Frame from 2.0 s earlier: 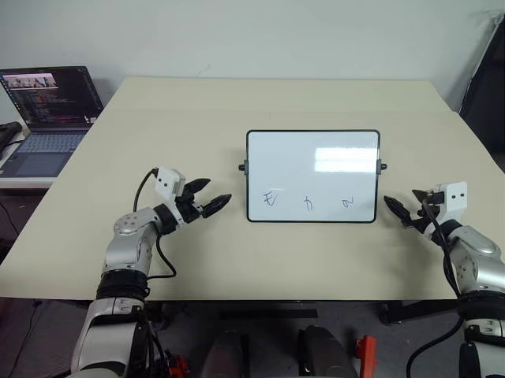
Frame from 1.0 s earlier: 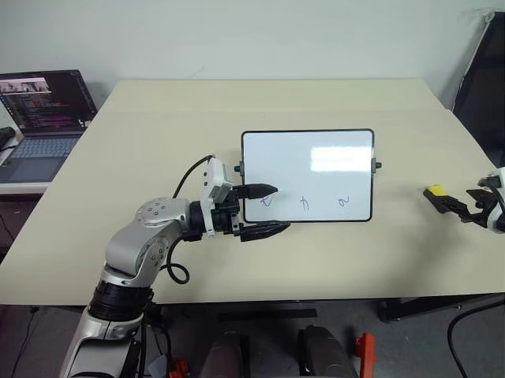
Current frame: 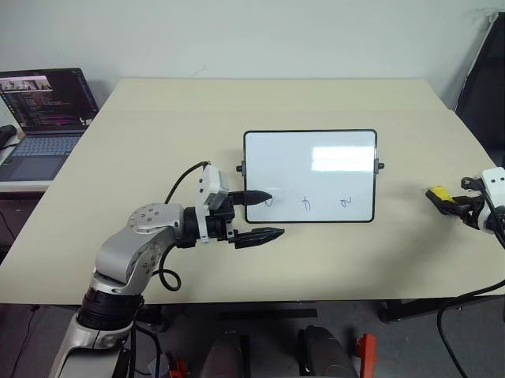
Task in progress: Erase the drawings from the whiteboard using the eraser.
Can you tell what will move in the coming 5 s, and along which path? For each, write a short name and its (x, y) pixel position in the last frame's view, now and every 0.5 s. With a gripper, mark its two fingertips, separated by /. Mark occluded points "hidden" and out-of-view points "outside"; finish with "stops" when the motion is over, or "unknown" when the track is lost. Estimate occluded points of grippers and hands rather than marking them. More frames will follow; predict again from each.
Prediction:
yellow and black eraser: (442, 199) (442, 197) (442, 197) (442, 197) (441, 196) (440, 195) (363, 168) (285, 174) (278, 193) (271, 213) (274, 193)
left gripper: (273, 196)/(285, 230) (271, 191)/(284, 226) (270, 191)/(283, 224) (264, 188)/(278, 222) (260, 187)/(274, 220) (260, 187)/(274, 220) (224, 181)/(240, 212) (201, 189)/(218, 217) (210, 191)/(225, 221) (218, 193)/(231, 224) (221, 189)/(235, 221)
right gripper: (438, 203)/(452, 197) (439, 200)/(449, 195) (446, 187)/(476, 183) (431, 200)/(454, 196) (431, 202)/(449, 197) (438, 200)/(450, 195) (363, 177)/(373, 164) (286, 183)/(293, 167) (279, 201)/(284, 186) (272, 220)/(275, 206) (274, 200)/(280, 186)

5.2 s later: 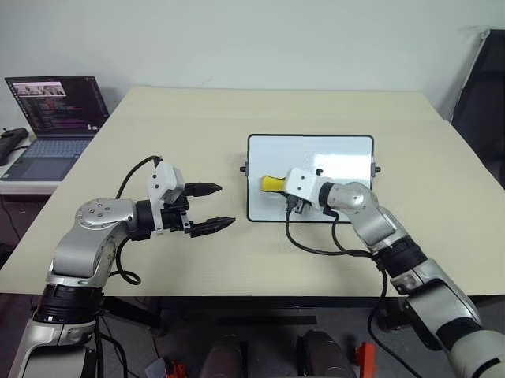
yellow and black eraser: (275, 185) (357, 165) (419, 205) (416, 191) (410, 181) (401, 174) (372, 167) (320, 182) (308, 208) (331, 215) (390, 207)
left gripper: (223, 187)/(236, 219) (225, 166)/(238, 200) (223, 167)/(235, 202) (224, 167)/(236, 202) (225, 167)/(236, 202) (226, 166)/(238, 202) (229, 170)/(240, 205) (242, 179)/(251, 215) (243, 181)/(254, 217) (242, 181)/(252, 217) (239, 179)/(249, 215)
right gripper: (275, 192)/(282, 179) (357, 176)/(367, 159) (419, 215)/(428, 199) (416, 202)/(426, 185) (411, 192)/(421, 175) (402, 186)/(412, 168) (374, 179)/(382, 162) (320, 191)/(327, 176) (308, 215)/(313, 200) (331, 222)/(336, 207) (391, 216)/(397, 200)

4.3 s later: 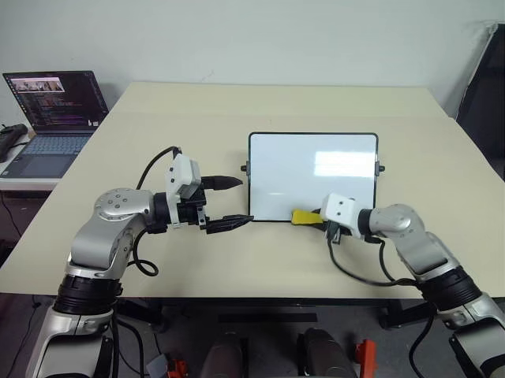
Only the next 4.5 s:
yellow and black eraser: (308, 218) (367, 210) (425, 202) (428, 202) (391, 173) (365, 183) (386, 167) (445, 145) (446, 181) (447, 202)
left gripper: (243, 182)/(254, 217) (240, 180)/(250, 215) (238, 178)/(246, 213) (238, 178)/(246, 213) (241, 183)/(249, 219) (244, 187)/(252, 223) (246, 184)/(255, 220) (251, 181)/(260, 218) (253, 185)/(262, 222) (252, 187)/(260, 224)
right gripper: (308, 224)/(312, 210) (367, 218)/(373, 203) (426, 212)/(434, 195) (428, 213)/(436, 196) (391, 184)/(400, 169) (364, 193)/(373, 180) (384, 179)/(396, 166) (443, 159)/(458, 147) (437, 189)/(457, 181) (436, 202)/(463, 201)

